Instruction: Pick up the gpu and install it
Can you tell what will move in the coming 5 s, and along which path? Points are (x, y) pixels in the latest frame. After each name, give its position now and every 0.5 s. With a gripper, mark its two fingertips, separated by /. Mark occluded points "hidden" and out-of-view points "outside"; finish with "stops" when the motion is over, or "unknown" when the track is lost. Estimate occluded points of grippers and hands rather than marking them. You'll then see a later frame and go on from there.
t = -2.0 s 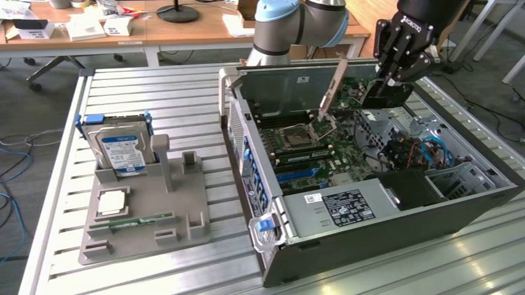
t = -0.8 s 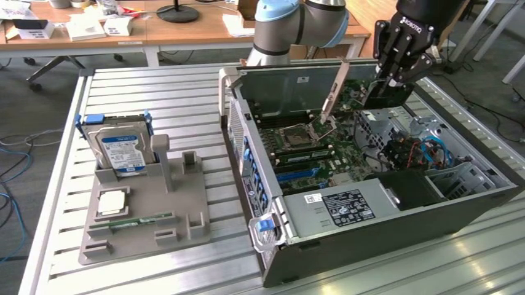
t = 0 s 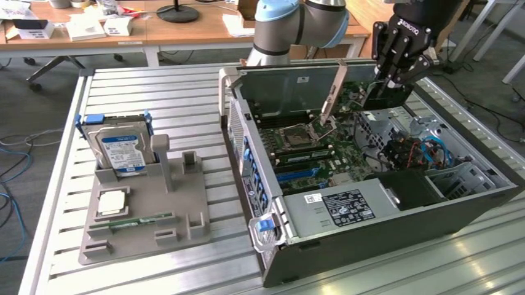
green graphics card with black fan: (366, 94) (363, 96) (360, 97) (358, 99) (355, 100) (354, 101) (353, 102) (351, 104) (347, 108) (344, 111) (342, 115)
gripper: (376, 90)/(382, 96) (373, 92)/(379, 98) (369, 93)/(375, 99) (366, 95)/(372, 101) (363, 95)/(368, 101) (362, 96)/(367, 101) (362, 96)/(367, 102) (360, 98)/(364, 104) (357, 102)/(362, 108) (355, 106)/(360, 112) (353, 110)/(357, 116)

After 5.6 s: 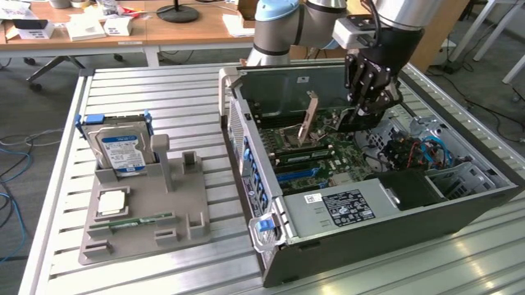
green graphics card with black fan: (339, 120) (337, 123) (336, 127) (334, 130) (332, 134) (331, 135) (329, 136) (326, 139) (324, 141) stops
gripper: (350, 114)/(354, 120) (348, 118)/(352, 124) (346, 122)/(350, 128) (344, 125)/(348, 131) (342, 129)/(346, 135) (341, 130)/(345, 136) (339, 131)/(343, 137) (337, 132)/(340, 139) (334, 136)/(338, 142) stops

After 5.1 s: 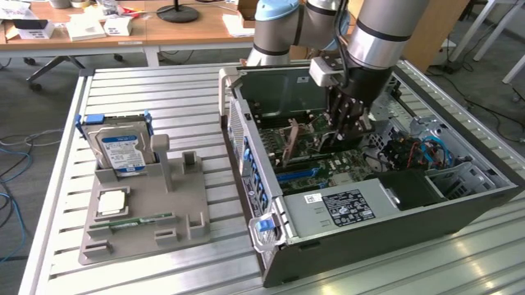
green graphics card with black fan: (322, 142) (320, 143) (317, 143) (316, 145) (315, 146) (314, 148) (312, 149) (311, 150) (310, 151) stops
gripper: (331, 137)/(335, 143) (329, 137)/(333, 144) (327, 138)/(331, 144) (325, 139)/(328, 145) (323, 141)/(326, 148) (322, 143)/(325, 149) (321, 143)/(324, 149) (320, 144)/(324, 150) (319, 146)/(323, 152) stops

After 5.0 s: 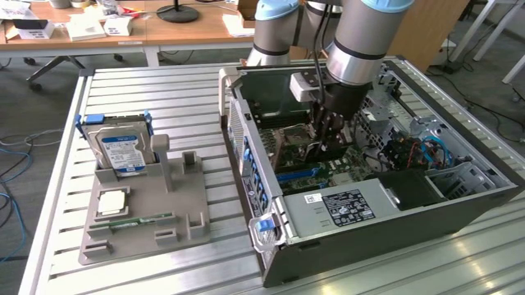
green graphics card with black fan: (308, 152) (306, 153) (305, 154) (303, 155) (302, 156) (302, 156) (301, 156) stops
gripper: (317, 147)/(320, 153) (315, 148)/(318, 154) (314, 148)/(317, 154) (311, 150)/(314, 156) (310, 150)/(313, 156) (309, 150)/(312, 156) (308, 150)/(311, 157) stops

